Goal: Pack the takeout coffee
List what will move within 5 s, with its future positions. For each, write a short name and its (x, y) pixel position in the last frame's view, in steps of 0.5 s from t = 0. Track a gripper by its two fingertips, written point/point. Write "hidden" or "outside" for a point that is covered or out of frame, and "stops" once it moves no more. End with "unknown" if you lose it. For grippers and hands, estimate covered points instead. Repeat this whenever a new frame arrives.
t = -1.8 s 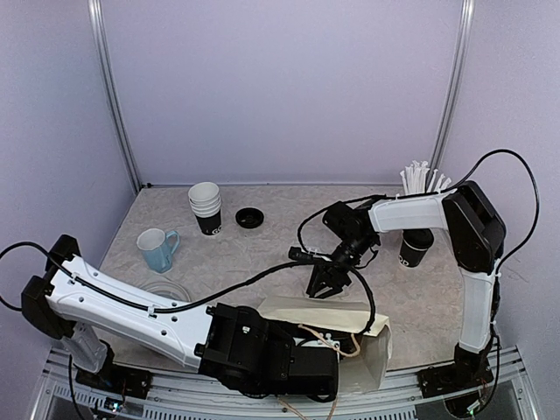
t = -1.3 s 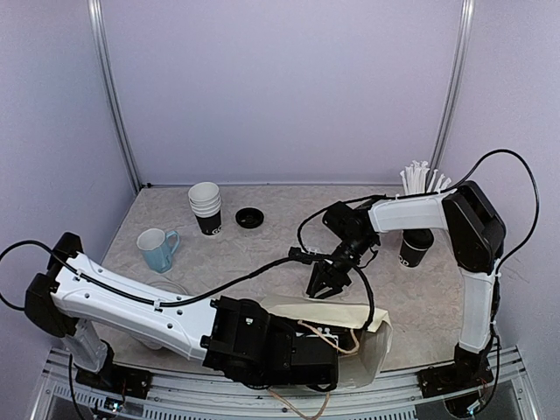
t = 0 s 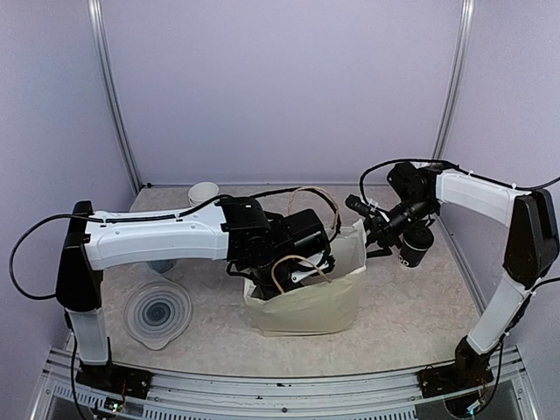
robot's left gripper: (280, 284)/(293, 311) (288, 280)/(305, 312) (294, 263)/(316, 303) (301, 231)/(329, 272) (280, 172)/(321, 210) (240, 158)/(285, 180) (236, 158)/(280, 177) (236, 160)/(280, 180) (236, 161)/(280, 180) (236, 163)/(280, 182) (231, 166)/(273, 184)
robot's right gripper: (357, 257)/(354, 246) (358, 256)/(356, 245) (360, 253)/(358, 241) (366, 241)/(365, 228) (403, 237)/(407, 211) (415, 234)/(422, 217) (415, 240)/(421, 226) (416, 234)/(422, 221) (416, 234)/(423, 219) (415, 239)/(422, 226) (416, 243)/(424, 229)

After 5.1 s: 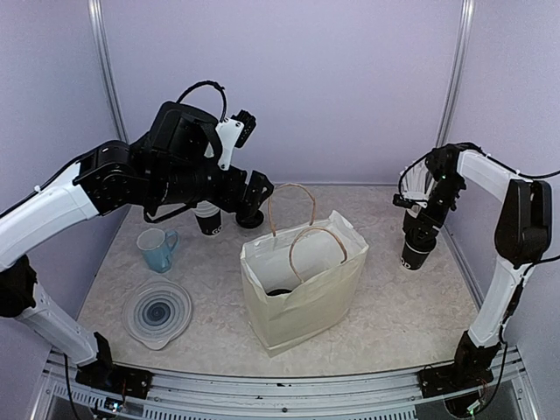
cream paper bag with handles: (303, 283) (303, 283) (304, 283) (306, 275) (308, 268) (312, 271) (311, 274) (311, 280) (317, 286) (317, 293) (304, 290)
black lidded coffee cup: (417, 249) (402, 217) (361, 181) (362, 202) (364, 223) (355, 233) (343, 240) (338, 251) (343, 273) (324, 290) (293, 285)
black lidded coffee cup: (281, 308) (281, 308) (283, 308) (286, 300) (289, 292) (290, 290) (291, 292) (292, 295) (298, 302) hidden hidden
robot's left gripper: (233, 173)/(272, 190) (254, 216)/(281, 232) (288, 245)/(289, 245) (299, 234)/(299, 234) (297, 229)/(297, 229) (302, 229)/(307, 232) (305, 226)/(307, 228) (302, 210)/(325, 230) (243, 174)/(271, 184) (254, 200)/(278, 210) (253, 208)/(275, 217)
robot's right gripper: (417, 243)/(424, 229) (409, 213)/(414, 198) (392, 185)/(386, 157) (382, 232)/(372, 200) (394, 236)/(384, 201) (381, 240)/(371, 205) (362, 246)/(351, 213) (354, 258)/(340, 226) (366, 283)/(348, 250) (339, 300)/(318, 265) (306, 293)/(288, 256)

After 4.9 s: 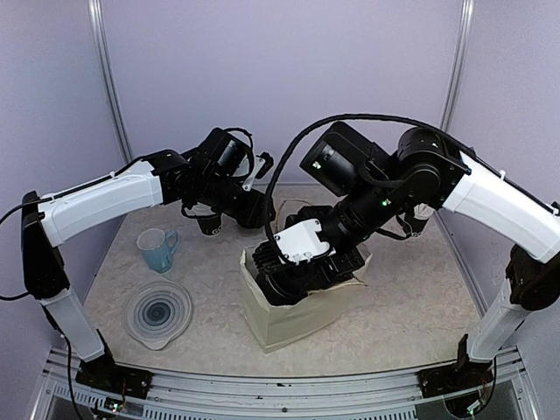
cream paper bag with handles: (303, 289) (314, 303) (321, 319) (326, 326) (325, 323) (322, 315) (321, 313) (321, 296) (322, 294) (326, 302) (329, 319)
black lidded coffee cup: (289, 283) (326, 300) (342, 321) (352, 331) (356, 315) (351, 303) (351, 302) (353, 301) (353, 301) (362, 308) (365, 312)
black lidded coffee cup: hidden (294, 323) (303, 333) (308, 335) (307, 335) (303, 332) (302, 329) (299, 310) (298, 307) (302, 315) (307, 325)
brown cardboard cup carrier: hidden hidden hidden (315, 320) (313, 320) (308, 315) (309, 314) (314, 305) (316, 304) (319, 306) (319, 310)
robot's left gripper: (252, 208)/(274, 217) (260, 218)/(281, 228) (270, 232)/(289, 241) (270, 233)/(289, 243) (269, 226)/(290, 237) (280, 220)/(297, 240) (331, 252)/(332, 253) (346, 215)/(346, 216) (334, 232)/(344, 254) (280, 150)/(303, 173) (290, 221)/(310, 235)
robot's right gripper: (302, 290)/(284, 253) (356, 308)/(335, 272) (377, 329)/(354, 296) (379, 335)/(354, 303) (379, 323)/(360, 290) (371, 310)/(355, 277) (372, 309)/(356, 276) (374, 306)/(359, 273) (375, 309)/(360, 276) (382, 317)/(364, 285) (389, 323)/(372, 291)

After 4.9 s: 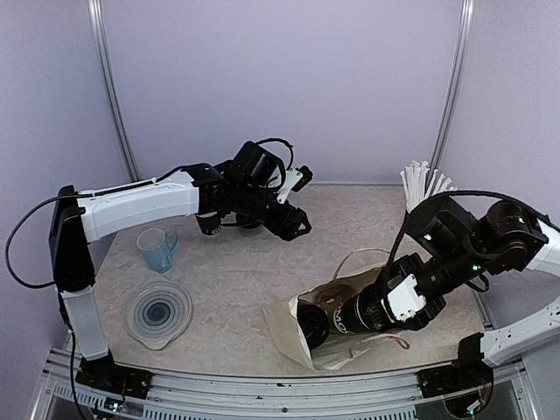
cream paper bag with handles: (329, 319) (331, 317) (329, 312) (330, 312) (332, 314) (329, 310) (318, 303) (309, 297) (311, 297) (311, 296) (304, 296)
black lidded coffee cup: (365, 313) (364, 301) (355, 298) (351, 306) (346, 308) (343, 307) hidden hidden hidden hidden hidden
black lidded coffee cup: (306, 325) (310, 325) (310, 324) (311, 324) (310, 325) (306, 323) (296, 316) hidden (291, 312) (290, 312) (283, 314)
robot's left gripper: (289, 215)/(309, 229) (296, 240)/(314, 252) (296, 251)/(313, 262) (295, 256)/(312, 266) (291, 264)/(308, 274) (288, 264)/(305, 274) (286, 265)/(302, 276) (273, 264)/(290, 274) (270, 262)/(288, 271) stops
robot's right gripper: (389, 324)/(371, 292) (383, 315)/(369, 283) (373, 312)/(360, 280) (370, 319)/(357, 289) (364, 321)/(350, 292) (360, 320)/(346, 291) (352, 316)/(338, 287) (337, 308)/(322, 282) (347, 305)/(332, 279) (346, 304)/(330, 279) (339, 305)/(324, 281)

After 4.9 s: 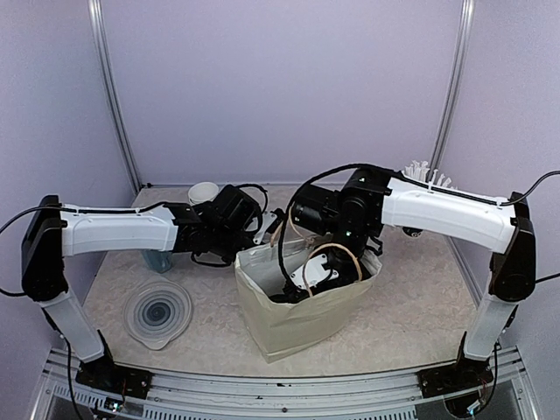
cream paper bag with handles: (304, 296) (304, 297) (311, 293) (311, 293) (312, 293) (312, 290) (306, 276) (308, 274) (307, 273) (302, 268) (298, 263)
black lidded coffee cup: hidden (326, 300) (327, 298) (328, 297) (328, 297) (328, 295) (328, 284) (329, 282) (325, 281) hidden hidden
black lidded coffee cup: (283, 313) (283, 316) (289, 312) (289, 312) (290, 312) (290, 310) (280, 287) (278, 286) (278, 288) hidden hidden
brown cardboard cup carrier: hidden (299, 313) (301, 306) (301, 306) (301, 306) (301, 303) (302, 289) (303, 287) (302, 290) hidden hidden
robot's left gripper: (267, 261)/(287, 271) (254, 247)/(275, 258) (248, 207)/(266, 220) (276, 220)/(288, 234) (282, 222)/(287, 231) (294, 224)/(297, 228) (302, 212)/(303, 212) (311, 229)/(311, 229) (304, 234)/(304, 234) (288, 201)/(288, 202) (273, 179)/(294, 193)
robot's right gripper: (339, 305)/(324, 281) (338, 311)/(316, 277) (337, 305)/(314, 267) (338, 306)/(315, 268) (341, 304)/(317, 265) (342, 302)/(318, 263) (350, 289)/(326, 244) (386, 239)/(373, 183) (398, 216)/(399, 174) (400, 193)/(408, 170) (414, 178)/(427, 167)

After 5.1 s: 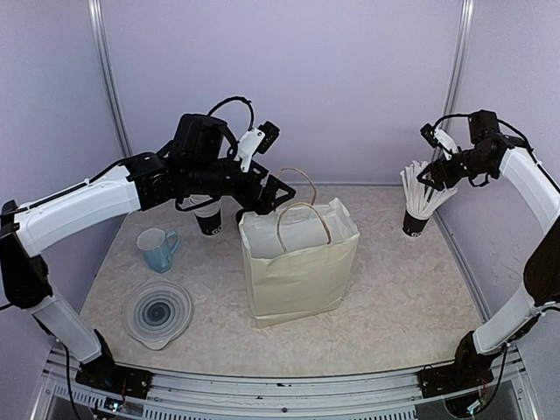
white paper-wrapped straw: (410, 198) (410, 198) (410, 198) (410, 198) (410, 198) (410, 198) (410, 198) (410, 198) (405, 182) (398, 163) (357, 180)
robot's left gripper: (267, 174)/(293, 193) (244, 151)/(274, 170) (245, 157)/(274, 172) (243, 162)/(272, 177) (243, 164)/(271, 178) (238, 161)/(267, 174) (236, 161)/(266, 174) (235, 162)/(265, 175) (236, 163)/(266, 176) (226, 162)/(257, 175) (218, 158)/(250, 169)
robot's right gripper: (419, 178)/(432, 168) (421, 177)/(432, 171) (411, 170)/(419, 166) (404, 172)/(409, 170) (408, 171)/(408, 171) (415, 142)/(420, 140) (407, 175)/(415, 172) (408, 175)/(412, 174) (415, 163)/(415, 163) (417, 131)/(417, 131) (398, 132)/(398, 132)

